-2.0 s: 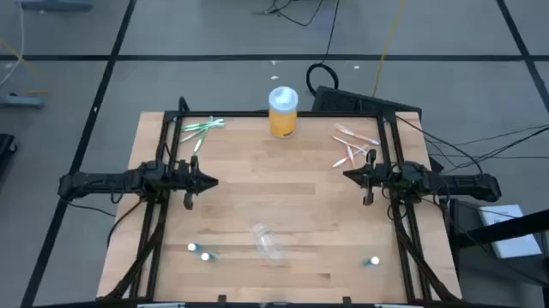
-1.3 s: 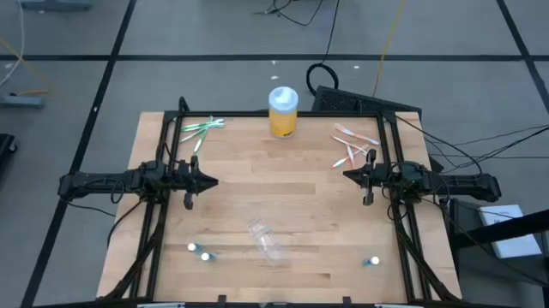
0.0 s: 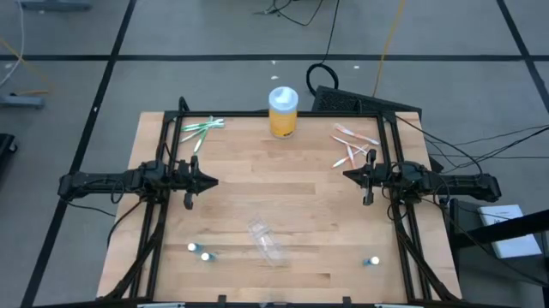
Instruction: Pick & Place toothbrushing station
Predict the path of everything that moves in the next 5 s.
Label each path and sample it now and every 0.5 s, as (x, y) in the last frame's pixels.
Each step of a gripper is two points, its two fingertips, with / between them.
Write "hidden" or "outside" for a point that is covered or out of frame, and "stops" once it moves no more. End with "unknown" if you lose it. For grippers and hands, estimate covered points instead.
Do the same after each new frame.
robot's left gripper: (219, 181)/(219, 184) (219, 181)/(219, 184) (219, 181)/(219, 184) (219, 181)/(219, 184) (219, 181)/(219, 184) (214, 167)/(214, 170) (211, 156)/(212, 158) (198, 132)/(200, 134) (201, 134)/(207, 136) (194, 128)/(204, 130) (190, 123)/(201, 125)

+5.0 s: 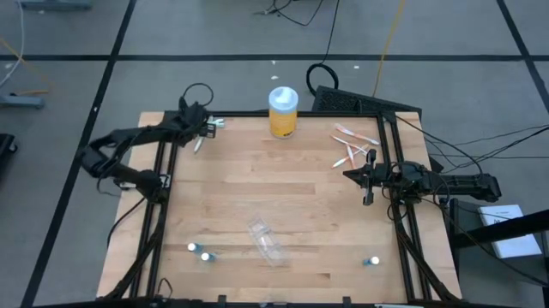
green and white toothbrush: (203, 126) hidden (202, 126) (208, 137) (209, 137) stops
green and white toothbrush: (203, 135) (203, 135) (204, 133) (211, 143) (214, 145) stops
green and white toothbrush: (201, 132) (201, 132) (198, 131) (209, 139) stops
green and white toothbrush: (203, 125) hidden (202, 125) (209, 137) stops
robot's left gripper: (190, 123)/(201, 125) (203, 123)/(213, 124) (207, 123)/(217, 126) (216, 130)/(225, 134) (220, 132)/(228, 137) (215, 128)/(224, 133) (207, 134)/(217, 138) (215, 133)/(224, 139) (215, 128)/(225, 132) (219, 133)/(228, 137) (222, 130)/(231, 136)

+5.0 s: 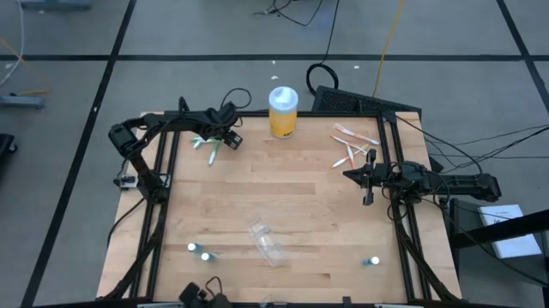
green and white toothbrush: (212, 139) (212, 139) (212, 139) (212, 139) (212, 139) (213, 140) (218, 142) (234, 146) (250, 171) (252, 199) (256, 208)
robot's left gripper: (222, 130)/(231, 136) (230, 132)/(236, 140) (235, 132)/(238, 142) (237, 140)/(238, 150) (238, 142)/(239, 152) (238, 145)/(239, 149) (238, 135)/(239, 137) (254, 130)/(254, 133) (260, 176)/(259, 178) (256, 201)/(255, 203) (261, 195)/(261, 197)

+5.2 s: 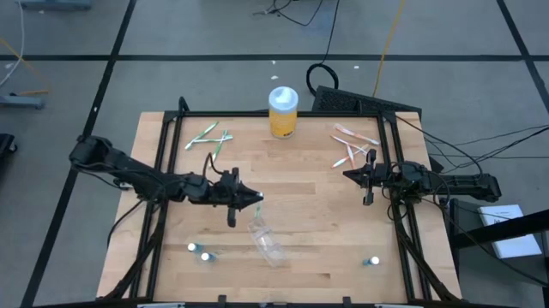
green and white toothbrush: (258, 207) (259, 209) (258, 210) (257, 211) (255, 212) (256, 212) (262, 220) stops
robot's left gripper: (264, 196)/(264, 198) (265, 198)/(265, 200) (265, 199)/(265, 201) (264, 199)/(264, 201) (263, 200)/(264, 202) (263, 198)/(264, 204) (264, 197)/(264, 204) (252, 173)/(253, 180) (222, 137)/(228, 142) (219, 128)/(224, 131) (224, 127)/(229, 129)

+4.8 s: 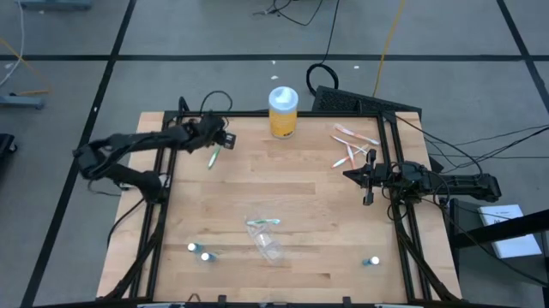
robot's left gripper: (219, 130)/(225, 132) (227, 123)/(234, 127) (219, 126)/(229, 129) (219, 130)/(228, 133) (222, 131)/(227, 133) (223, 132)/(227, 134) (223, 131)/(227, 133) (223, 131)/(227, 132) (223, 131)/(227, 133) (227, 123)/(231, 125) (224, 128)/(228, 130)

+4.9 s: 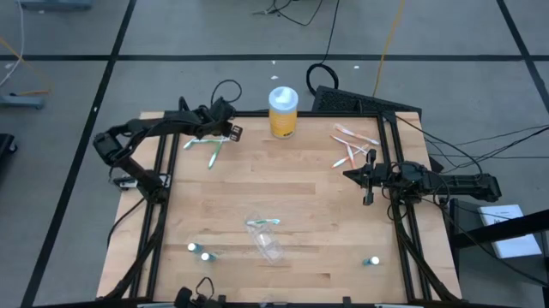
green and white toothbrush: (217, 149) (217, 149) (217, 149) (217, 149) (215, 147) (217, 143) (214, 151) (212, 158) stops
green and white toothbrush: (213, 139) (213, 139) (213, 139) (213, 139) (213, 138) (217, 135) (235, 136) (254, 137) (261, 178) (250, 202) (253, 205)
robot's left gripper: (225, 126)/(229, 127) (221, 131)/(227, 133) (218, 132)/(229, 136) (220, 132)/(225, 134) (223, 132)/(224, 133) (231, 123)/(232, 123) (240, 112)/(240, 112) (260, 126)/(261, 127) (271, 177)/(271, 178) (252, 205)/(252, 205) (252, 204)/(252, 205)

